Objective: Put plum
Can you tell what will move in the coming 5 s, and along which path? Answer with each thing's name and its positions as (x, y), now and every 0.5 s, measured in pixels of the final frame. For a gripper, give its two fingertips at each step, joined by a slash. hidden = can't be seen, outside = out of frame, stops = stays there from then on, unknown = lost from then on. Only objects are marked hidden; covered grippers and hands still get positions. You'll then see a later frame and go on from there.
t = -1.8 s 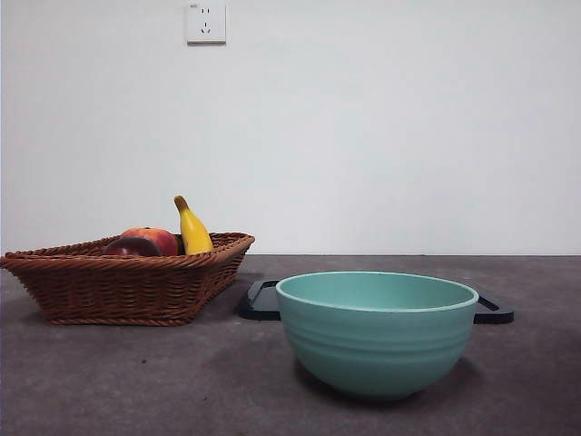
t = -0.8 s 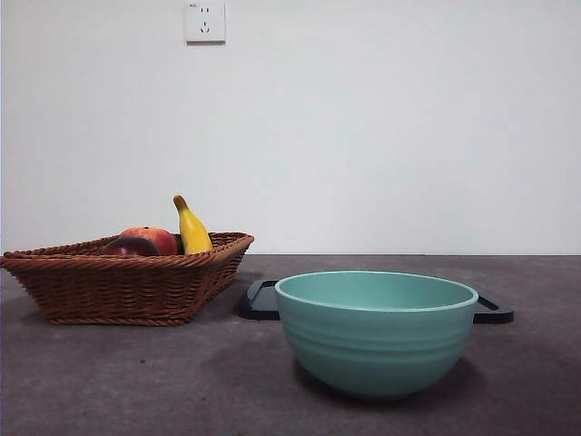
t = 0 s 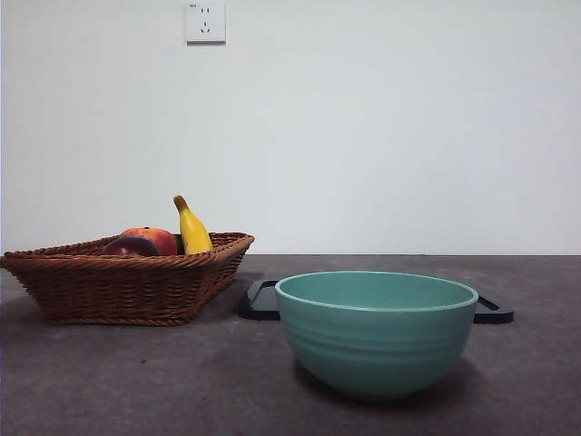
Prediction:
dark red plum: (131, 265) (131, 265) (131, 265) (131, 265) (131, 265) (131, 265) (131, 265) (137, 235) (216, 132) (330, 182) (369, 298)
left gripper: outside outside outside outside (43, 100)/(109, 61) (79, 192)/(141, 173) (108, 267)/(164, 264) (118, 242)/(165, 241) (191, 143)/(246, 130) (309, 192)/(365, 180) (352, 294)/(404, 308)

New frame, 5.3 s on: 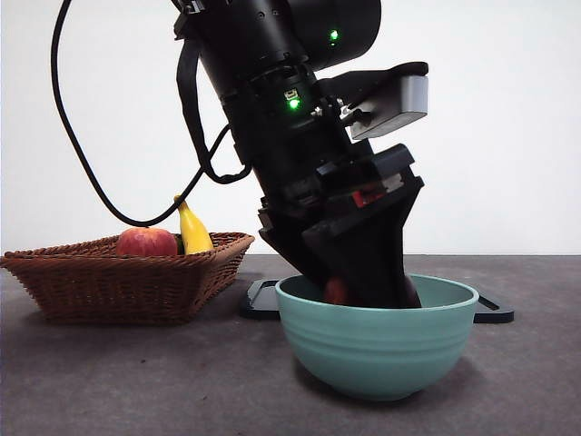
dark red plum: (371, 308) (375, 319) (376, 320) (376, 321) (376, 321) (376, 321) (376, 321) (373, 309) (368, 193) (359, 245) (359, 265)
teal bowl: (377, 333) (377, 333) (377, 333) (377, 333) (377, 333) (377, 333) (377, 333) (373, 322) (368, 203) (358, 253) (358, 273)
left gripper: (354, 304)/(404, 321) (312, 221)/(355, 235) (245, 81)/(267, 84) (161, 21)/(173, 11) (121, 15)/(132, 0) (121, 15)/(132, 0) (122, 15)/(133, 0) (123, 15)/(133, 0) (129, 15)/(139, 0) stops
right gripper: outside outside outside outside (507, 68)/(561, 138) (473, 155)/(518, 199) (415, 301)/(444, 301) (415, 295)/(426, 295) (406, 187)/(419, 193) (393, 237)/(404, 241) (395, 196)/(417, 203)

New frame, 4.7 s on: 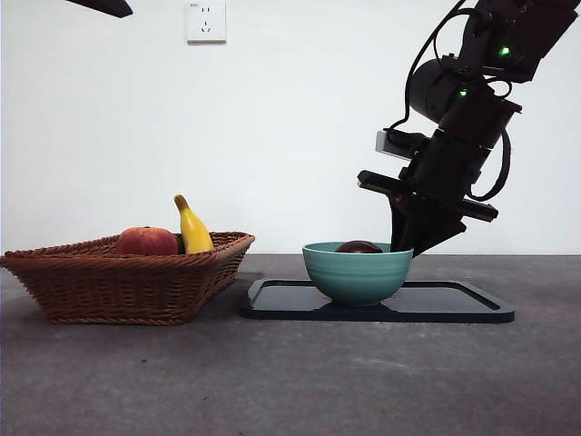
dark red plum: (359, 265) (359, 265) (359, 265) (359, 265) (359, 265) (359, 265) (359, 265) (359, 265) (357, 265) (354, 262) (352, 248)
left gripper: (131, 15)/(141, 0) (135, 14)/(145, 0) (141, 13)/(151, 0) (147, 12)/(157, 0) (147, 12)/(157, 0) (223, 59)/(254, 34) (304, 126)/(355, 94) (335, 219)/(385, 206) (342, 262)/(389, 259) (341, 260)/(385, 259) (337, 244)/(382, 244)
right gripper: (392, 256)/(403, 260) (397, 159)/(426, 167) outside outside outside outside outside outside outside outside outside

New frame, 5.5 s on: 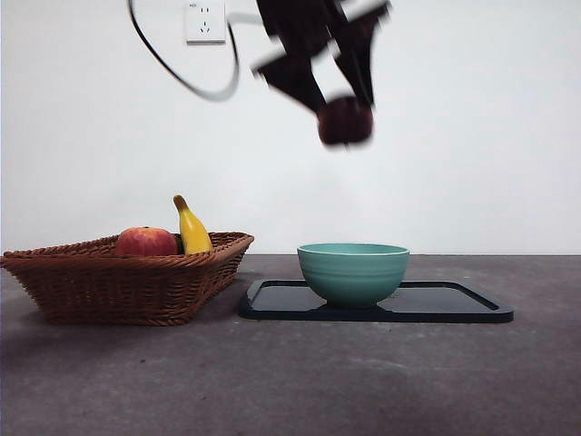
dark red plum: (345, 121) hidden hidden (120, 184) (130, 255) (130, 264) stops
left gripper: (326, 115)/(372, 106) outside outside (108, 173)/(153, 173) (124, 244)/(159, 249) (115, 244)/(160, 248) (100, 132)/(128, 108) (71, 33)/(81, 0) (43, 13)/(50, 0) stops
right gripper: outside outside outside outside outside outside outside outside outside (453, 102)/(489, 127) (391, 202)/(426, 215)

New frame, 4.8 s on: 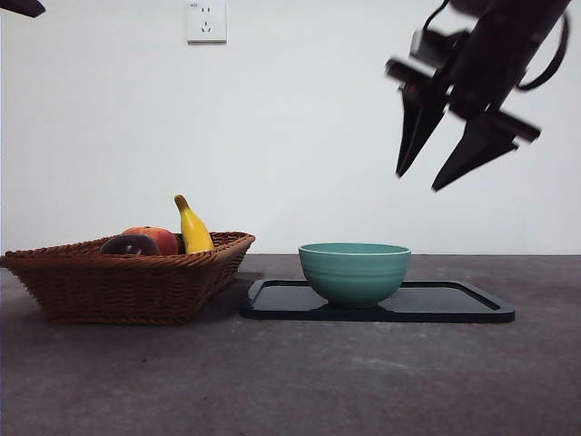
teal bowl: (354, 274) (354, 274) (356, 267) (371, 149) (388, 127) (376, 262) (372, 314) (372, 331) stops
right gripper: (399, 176)/(434, 190) (380, 246)/(413, 256) (395, 254)/(405, 257) (414, 137)/(424, 142) (437, 109)/(451, 114) (420, 237)/(434, 239) (419, 286)/(431, 285) (406, 302)/(446, 297) (437, 187)/(480, 194) (497, 0)/(530, 23) (513, 0)/(554, 3)

